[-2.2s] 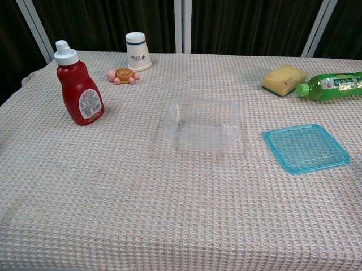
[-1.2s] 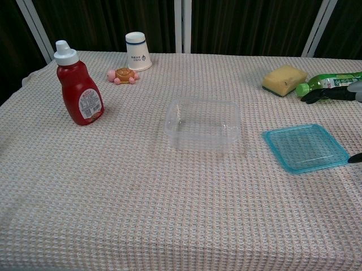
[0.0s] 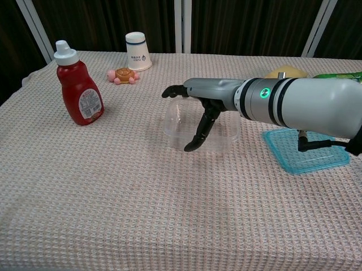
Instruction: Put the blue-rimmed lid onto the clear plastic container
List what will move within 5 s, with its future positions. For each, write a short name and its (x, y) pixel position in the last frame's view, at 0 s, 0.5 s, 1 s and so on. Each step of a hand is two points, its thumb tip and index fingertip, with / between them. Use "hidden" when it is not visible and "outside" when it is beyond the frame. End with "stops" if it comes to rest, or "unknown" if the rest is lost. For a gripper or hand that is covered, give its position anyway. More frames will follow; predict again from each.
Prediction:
clear plastic container: (201, 125) (215, 123) (238, 119) (240, 117) (238, 119) (238, 119) (238, 119) (238, 119) (234, 119) (220, 116) (222, 122)
blue-rimmed lid: (306, 148) (306, 148) (306, 148) (306, 148) (306, 148) (306, 148) (306, 148) (307, 147) (321, 141) (308, 122) (316, 107)
right robot hand: (185, 150)/(162, 96) (204, 145)/(173, 91) (235, 141)/(189, 90) (257, 135)/(205, 89) (325, 146)/(279, 86) (331, 159)/(288, 101) (321, 170)/(279, 116) (320, 171)/(278, 116) (338, 169)/(289, 107) (327, 150)/(272, 85) (335, 135)/(285, 70)

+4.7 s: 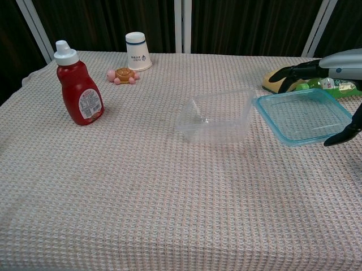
clear plastic container: (217, 117) (226, 125) (228, 127) (234, 121) (239, 116) (240, 114) (239, 113) stops
blue-rimmed lid: (305, 116) (324, 101) (260, 158) (236, 169) (257, 139) (264, 105) (250, 94) (241, 100) (240, 104) stops
right robot hand: (325, 144)/(269, 81) (341, 130)/(295, 62) (287, 190)/(220, 113) (262, 198)/(196, 127) (281, 168)/(219, 98) (285, 131)/(227, 71) (267, 115)/(217, 67) (256, 120)/(210, 75) (254, 123)/(210, 80) stops

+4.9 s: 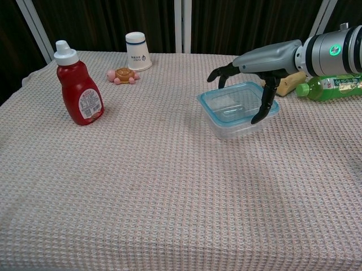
blue-rimmed lid: (238, 103) (238, 102) (238, 102) (237, 102) (235, 101) (235, 101) (235, 99) (234, 95) (235, 95) (236, 99) (236, 102)
right robot hand: (252, 123)/(208, 81) (253, 120)/(211, 81) (266, 109)/(223, 64) (261, 109)/(219, 65) (253, 113)/(214, 71) (258, 110)/(219, 67) (264, 107)/(227, 64) (262, 112)/(226, 69) (262, 113)/(226, 70) (257, 110)/(217, 63) (235, 112)/(194, 67)

